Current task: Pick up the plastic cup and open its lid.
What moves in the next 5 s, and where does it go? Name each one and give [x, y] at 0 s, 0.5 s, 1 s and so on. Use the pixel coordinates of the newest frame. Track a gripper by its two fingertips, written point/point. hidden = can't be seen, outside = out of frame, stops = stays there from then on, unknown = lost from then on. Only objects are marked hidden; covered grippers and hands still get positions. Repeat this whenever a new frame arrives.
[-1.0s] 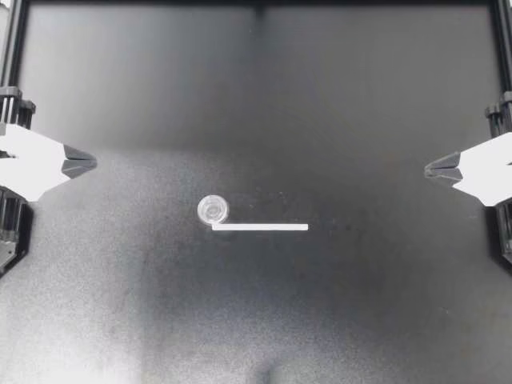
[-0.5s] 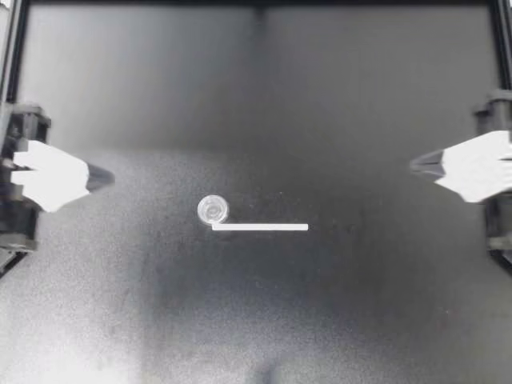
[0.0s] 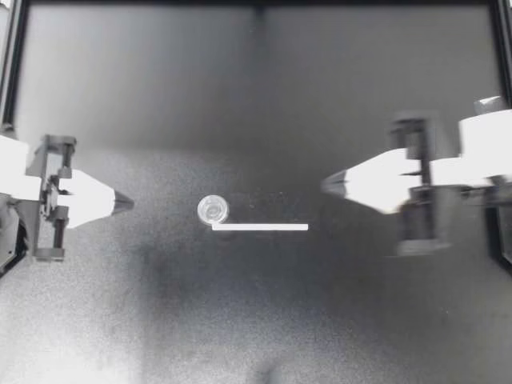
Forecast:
clear plastic cup with lid: [213, 210] [213, 210] [213, 210] [213, 210] [212, 211] [212, 212] [215, 212] [219, 211] [224, 209] [231, 202] [240, 193]
robot's left gripper: [121, 207]/[121, 207] [139, 211]/[139, 219] [168, 205]/[167, 238] [189, 204]/[189, 236] [201, 204]/[202, 236] [206, 205]/[207, 236] [209, 207]/[209, 237] [214, 211]/[214, 238] [217, 212]/[217, 232] [241, 195]/[241, 217] [243, 189]/[242, 212]
robot's right gripper: [330, 185]/[330, 185] [270, 202]/[270, 202] [245, 210]/[245, 210] [225, 211]/[225, 211] [213, 214]/[213, 214] [220, 213]/[220, 212] [224, 213]/[224, 213] [225, 212]/[225, 212] [234, 194]/[234, 194] [282, 199]/[282, 195] [283, 208]/[276, 182]

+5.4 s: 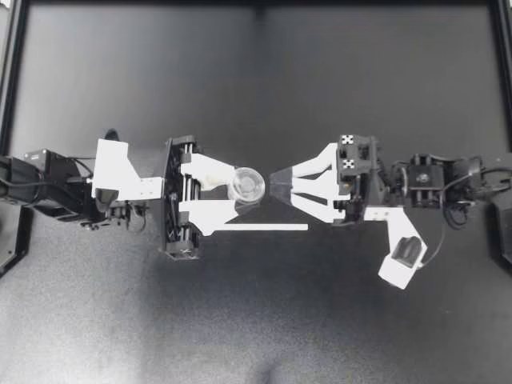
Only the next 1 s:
robot's right gripper: [278, 196]/[278, 176] [269, 194]/[269, 173] [290, 179]/[296, 154]

